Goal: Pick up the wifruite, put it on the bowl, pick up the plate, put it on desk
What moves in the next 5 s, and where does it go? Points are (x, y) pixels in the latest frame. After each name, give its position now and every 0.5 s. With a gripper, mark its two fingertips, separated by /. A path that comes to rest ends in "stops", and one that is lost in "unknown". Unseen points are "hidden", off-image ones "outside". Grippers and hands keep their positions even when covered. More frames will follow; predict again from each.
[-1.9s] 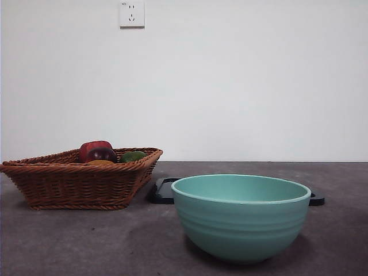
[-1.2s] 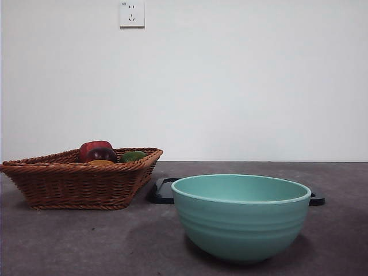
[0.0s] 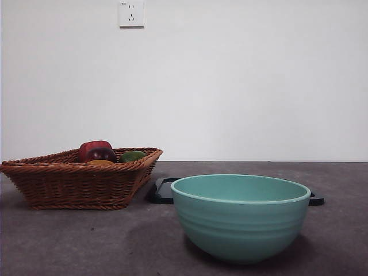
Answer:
orange fruit: (100, 175) (100, 175) (100, 175) (100, 175) (100, 175) (100, 175) (100, 175) (100, 175) (100, 175) (99, 166) (101, 115)
left gripper: outside outside outside outside outside outside (23, 71)/(77, 22) (49, 119)/(104, 92) (67, 167)/(122, 158) (69, 175)/(117, 169) (76, 121)/(122, 120)

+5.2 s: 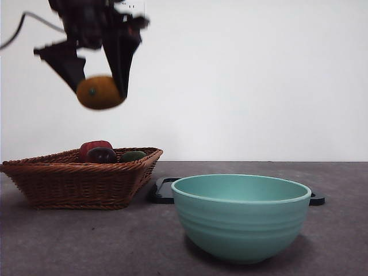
orange fruit: (101, 93) (154, 46) (215, 87) (234, 177) (242, 212) (242, 219) stops
left gripper: (80, 97)/(124, 98) (125, 51)/(185, 51) (183, 95)/(252, 95) (208, 181)/(270, 189) (215, 216)/(275, 221) (211, 205)/(279, 210) (215, 141)/(298, 143) outside outside outside outside

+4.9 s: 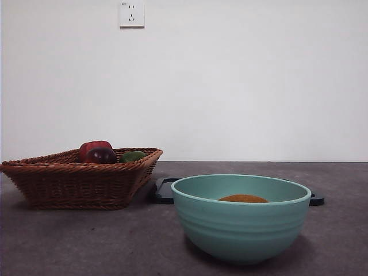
orange fruit: (243, 220) (243, 220) (243, 220) (242, 220) (240, 221) (238, 196) hidden hidden hidden hidden hidden
teal bowl: (241, 217) (241, 217) (241, 217) (240, 218) (236, 218) (233, 194) (228, 162) (227, 173) stops
right gripper: outside (289, 73)/(353, 109) (281, 172)/(345, 182) (271, 198)/(324, 203) (272, 202)/(287, 202) (269, 179)/(275, 179) (255, 151)/(261, 151) (246, 164)/(264, 169) (244, 85)/(288, 92) outside outside

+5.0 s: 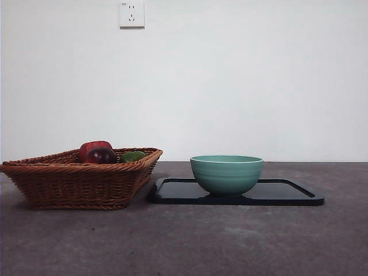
orange fruit: hidden hidden hidden hidden hidden hidden hidden hidden hidden (189, 117) (105, 33)
left gripper: outside outside outside (186, 60)/(257, 31) (205, 101)/(260, 87) (207, 142)/(256, 138) (208, 167)/(253, 167) (211, 175)/(248, 174) (211, 164)/(239, 165) (175, 114)/(208, 116) (84, 25)/(127, 27)

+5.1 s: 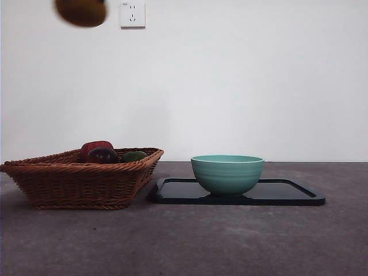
orange fruit: (81, 10) (84, 104) (94, 167) (100, 172) stops
left gripper: (59, 0)/(104, 2) (64, 104)/(107, 101) (74, 166)/(113, 164) (70, 170)/(122, 166) (71, 76)/(127, 60) outside outside outside outside outside outside
right gripper: outside outside outside outside outside outside outside outside outside (250, 142)/(310, 157) (227, 149)/(272, 161)

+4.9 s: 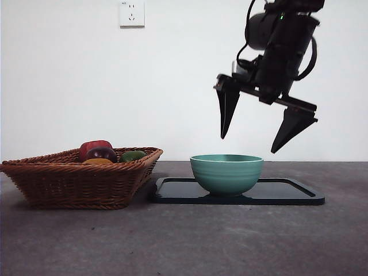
teal bowl: (227, 175) (226, 175) (231, 175) (247, 176) (255, 198) (257, 217) stops
right gripper: (223, 139)/(273, 152) (241, 164)/(266, 171) (263, 165)/(268, 165) (284, 159)/(291, 159) (296, 180)/(304, 179) (289, 175)/(314, 179) (266, 85)/(339, 109) outside outside outside outside

